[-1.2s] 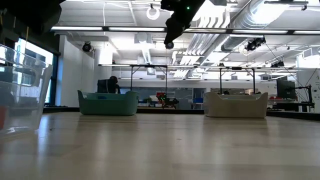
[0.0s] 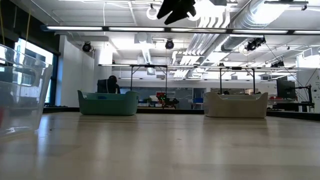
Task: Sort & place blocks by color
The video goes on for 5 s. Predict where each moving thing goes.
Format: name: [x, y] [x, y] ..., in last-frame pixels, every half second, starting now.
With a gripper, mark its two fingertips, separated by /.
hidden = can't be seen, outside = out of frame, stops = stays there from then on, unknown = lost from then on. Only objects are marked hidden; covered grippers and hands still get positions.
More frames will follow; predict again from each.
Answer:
robot's left gripper: outside outside outside outside [56, 22]/[51, 17] [63, 29]/[58, 24] [63, 31]/[59, 26] stops
robot's right gripper: [158, 19]/[165, 24] outside/[155, 6] outside outside outside outside outside [258, 11]/[254, 26] [260, 22]/[255, 37] [253, 45]/[249, 58] [254, 45]/[249, 58]

